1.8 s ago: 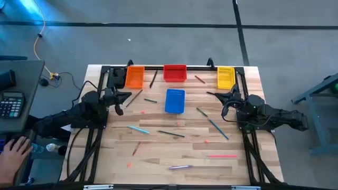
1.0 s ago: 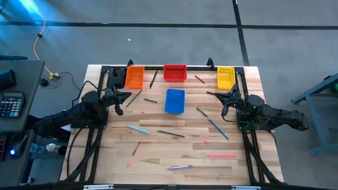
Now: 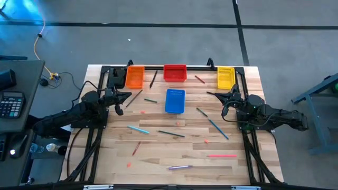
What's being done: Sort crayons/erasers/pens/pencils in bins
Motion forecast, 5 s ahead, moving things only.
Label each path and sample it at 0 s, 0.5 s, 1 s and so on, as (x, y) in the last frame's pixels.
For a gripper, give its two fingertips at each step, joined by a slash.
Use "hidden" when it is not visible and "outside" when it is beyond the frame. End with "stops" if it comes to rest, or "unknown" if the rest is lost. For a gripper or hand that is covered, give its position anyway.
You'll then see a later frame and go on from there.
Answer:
robot's left gripper: (132, 94)/(132, 94) (131, 93)/(131, 93) (131, 92)/(131, 92) (131, 93)/(131, 93) (136, 89)/(136, 89) (145, 90)/(145, 90) (150, 97)/(150, 97) (156, 98)/(156, 98) (155, 98)/(154, 102) (155, 101)/(154, 103) (154, 103)/(154, 103)

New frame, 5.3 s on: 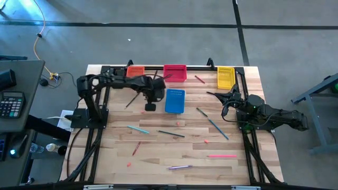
robot's left gripper: (155, 100)/(155, 100) (145, 79)/(146, 79) (137, 71)/(138, 71) (138, 74)/(139, 74) (135, 72)/(137, 73) (135, 63)/(136, 63) (148, 70)/(148, 70) (157, 82)/(157, 82) (161, 82)/(162, 84) (162, 89)/(162, 89) (162, 88)/(162, 88)

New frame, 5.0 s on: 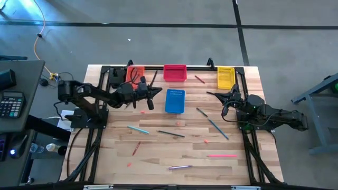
robot's left gripper: (162, 88)/(162, 88) (158, 86)/(158, 86) (155, 88)/(155, 88) stops
robot's right gripper: (214, 94)/(214, 94) (214, 94)/(214, 93) (216, 91)/(216, 91) (210, 95)/(210, 95) (211, 110)/(211, 109) (211, 122)/(214, 119) (210, 126)/(214, 123) (213, 123)/(216, 121) (211, 123)/(214, 120) stops

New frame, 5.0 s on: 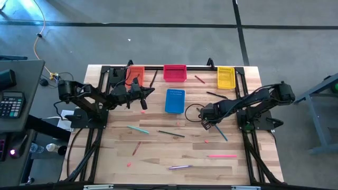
blue pen: (219, 130) (219, 130) (213, 121) (212, 96) (221, 74) (223, 73) (222, 74) stops
robot's left gripper: (155, 89)/(155, 89) (155, 89)/(155, 89) (155, 89)/(155, 89) (155, 89)/(155, 89) (155, 89)/(155, 89) (155, 89)/(155, 89) (155, 89)/(155, 89) (155, 88)/(155, 88) (155, 89)/(155, 89) (159, 93)/(159, 93) (158, 104)/(158, 104)
robot's right gripper: (211, 122)/(213, 121) (212, 121)/(212, 121) (206, 115)/(206, 115) (206, 82)/(206, 82) (222, 57)/(223, 57) (223, 62)/(223, 62) (221, 64)/(223, 63) (214, 60)/(217, 60) (202, 69)/(202, 69) (195, 85)/(195, 85) (192, 91)/(192, 91)

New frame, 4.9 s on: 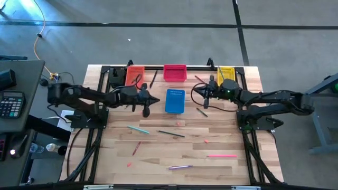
small pink eraser: (143, 112) hidden hidden hidden hidden hidden hidden hidden hidden (174, 75) (174, 75)
robot's left gripper: (160, 101)/(160, 101) (143, 114)/(144, 114) (144, 109)/(145, 113) (144, 111)/(144, 114) (152, 104)/(152, 104) (171, 79)/(171, 79) (176, 71)/(176, 71) (175, 72)/(175, 72) (173, 71)/(174, 72) (176, 68)/(176, 68) (174, 71)/(174, 71)
robot's right gripper: (193, 90)/(193, 90) (191, 96)/(191, 96) stops

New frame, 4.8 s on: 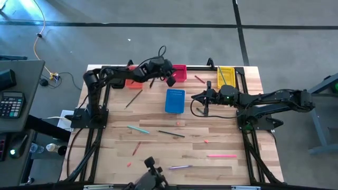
robot's left gripper: (176, 70)/(176, 70) (172, 74)/(172, 74) (168, 81)/(168, 81) (163, 89)/(163, 89) (156, 92)/(156, 92) (150, 92)/(150, 92) (147, 92)/(147, 92) stops
robot's right gripper: (191, 97)/(191, 97) (191, 97)/(191, 97) (192, 94)/(192, 94) (192, 94)/(192, 94) (192, 94)/(192, 94) (192, 94)/(192, 94) (192, 94)/(192, 94) (192, 95)/(192, 95) (194, 91)/(194, 91) (195, 92)/(195, 92) (205, 93)/(205, 93)

